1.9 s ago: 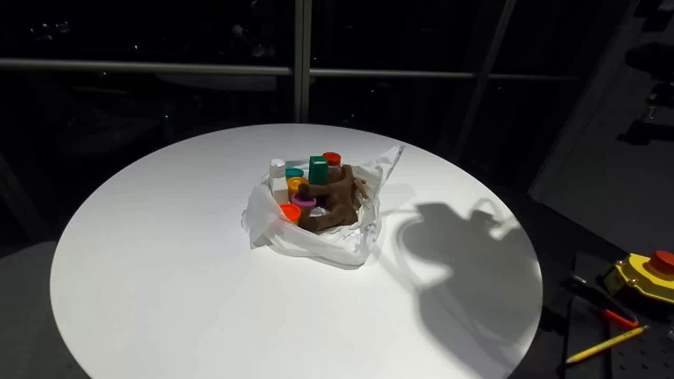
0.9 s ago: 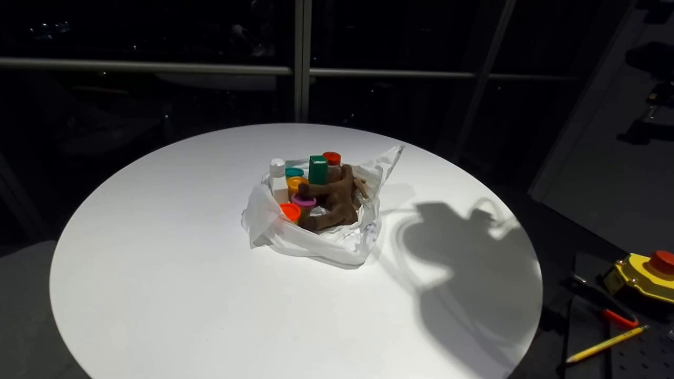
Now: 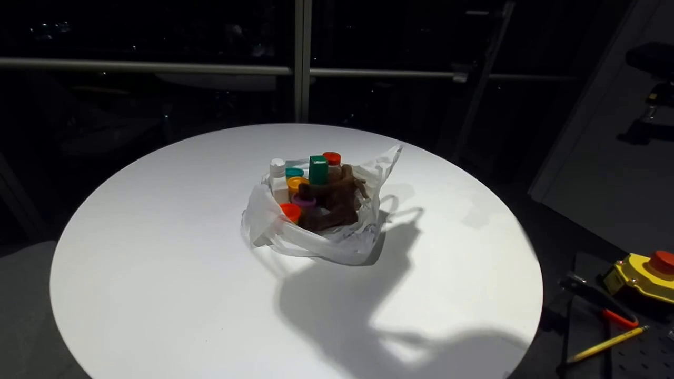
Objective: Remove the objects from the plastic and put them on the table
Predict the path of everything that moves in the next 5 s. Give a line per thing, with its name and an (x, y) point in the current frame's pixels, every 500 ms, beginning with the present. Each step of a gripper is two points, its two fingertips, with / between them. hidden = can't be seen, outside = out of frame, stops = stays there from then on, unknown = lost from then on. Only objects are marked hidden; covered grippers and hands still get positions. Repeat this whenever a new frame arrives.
green box: (318, 178) (318, 178) (318, 178) (318, 178) (318, 178) (316, 178) (315, 176) (309, 147) (359, 110) (396, 94) (401, 119)
gripper: (470, 87)/(457, 99) (392, 147)/(367, 159) (353, 154)/(321, 162) (337, 160)/(301, 165) (334, 163)/(299, 170) (324, 168)/(303, 173) (321, 166)/(308, 169) (317, 136)/(303, 138) (362, 85)/(347, 83) (425, 75)/(411, 71) (437, 110)/(424, 108)

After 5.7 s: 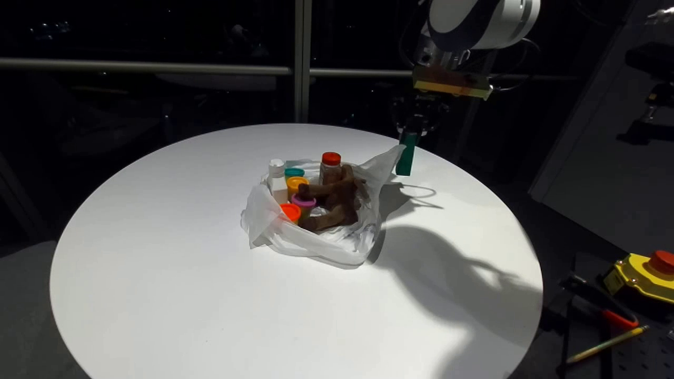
green box: (406, 153) (396, 163) stops
gripper: (416, 142)/(403, 141) (403, 155)/(391, 155) (404, 153)/(382, 152) (408, 133)/(376, 131) (397, 102)/(361, 102) (377, 113)/(340, 116) (370, 133)/(336, 138) (361, 144)/(328, 151) (360, 144)/(328, 151) (356, 153)/(324, 162) (346, 156)/(318, 163)

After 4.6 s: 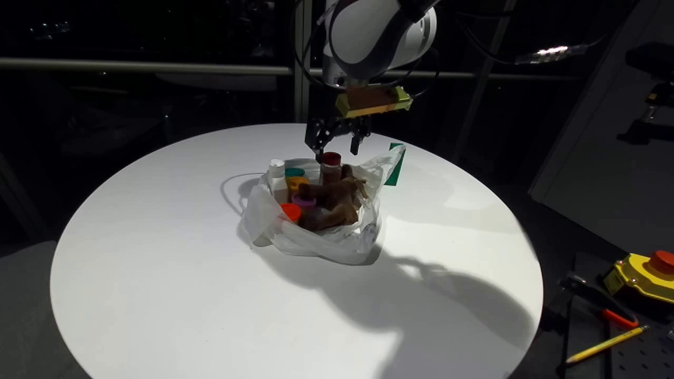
spice jar with red lid: (331, 173) (331, 173) (331, 173) (339, 163) (348, 154) (382, 157) (430, 171) (446, 182) (429, 194) (425, 194) (424, 192)
gripper: (353, 153)/(322, 162) (344, 159)/(320, 165) (340, 164)/(324, 168) (338, 155)/(320, 158) (350, 139)/(330, 138) (394, 143)/(372, 141) (457, 163)/(432, 159) (468, 173)/(444, 170) (442, 190)/(422, 188) (439, 181)/(414, 179) (443, 171)/(406, 171)

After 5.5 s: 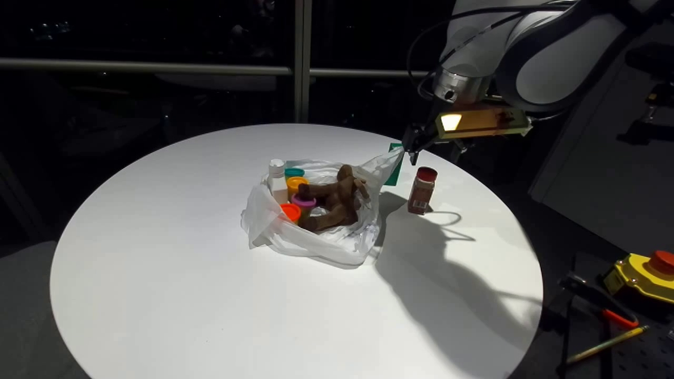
brown plush toy: (335, 200) (335, 200) (335, 200) (335, 200) (335, 200) (335, 200) (335, 200) (335, 200) (333, 201) (328, 199) (323, 182)
gripper: (452, 159)/(414, 163) (419, 129)/(376, 140) (369, 123)/(327, 132) (341, 159)/(300, 159) (334, 178)/(293, 173) (340, 186)/(300, 178) (357, 185)/(320, 177) (361, 192)/(323, 187) (351, 198)/(321, 195) (335, 194)/(326, 193) (322, 174)/(317, 173)

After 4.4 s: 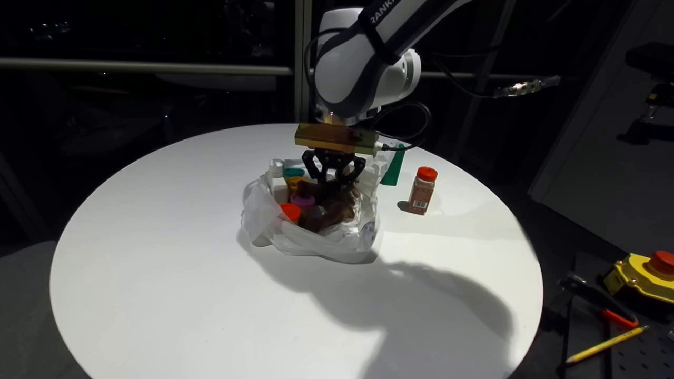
brown plush toy: (330, 201) (320, 189) (344, 143) (375, 97) (426, 85) (479, 122) (483, 168) (464, 219) (456, 222) (447, 225) (440, 227)
gripper: (339, 196)/(326, 194) (323, 180)/(318, 179) (336, 137)/(331, 135) (380, 80)/(376, 77) (432, 77)/(428, 74) (487, 111)/(482, 108) (487, 154)/(480, 152) (466, 200)/(459, 198) (461, 212)/(427, 209) (452, 234)/(398, 229) (429, 140)/(379, 138)

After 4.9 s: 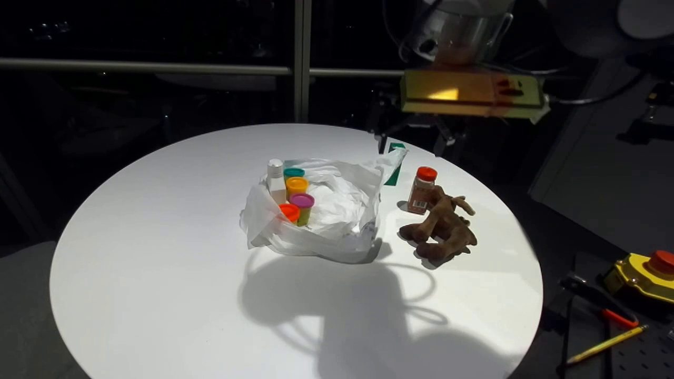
white bottle: (277, 187) (277, 187) (277, 187) (277, 187) (277, 187) (277, 187) (272, 189) (270, 187) (270, 164) (270, 140) (272, 163)
gripper: (434, 154)/(383, 152) (382, 121)/(338, 123) (353, 138)/(317, 145) (331, 135)/(297, 145) (304, 146)/(268, 155) (290, 156)/(253, 163) (276, 171)/(257, 174) (274, 170)/(259, 172) (275, 144)/(259, 145) (279, 111)/(261, 112) (275, 138)/(255, 142)

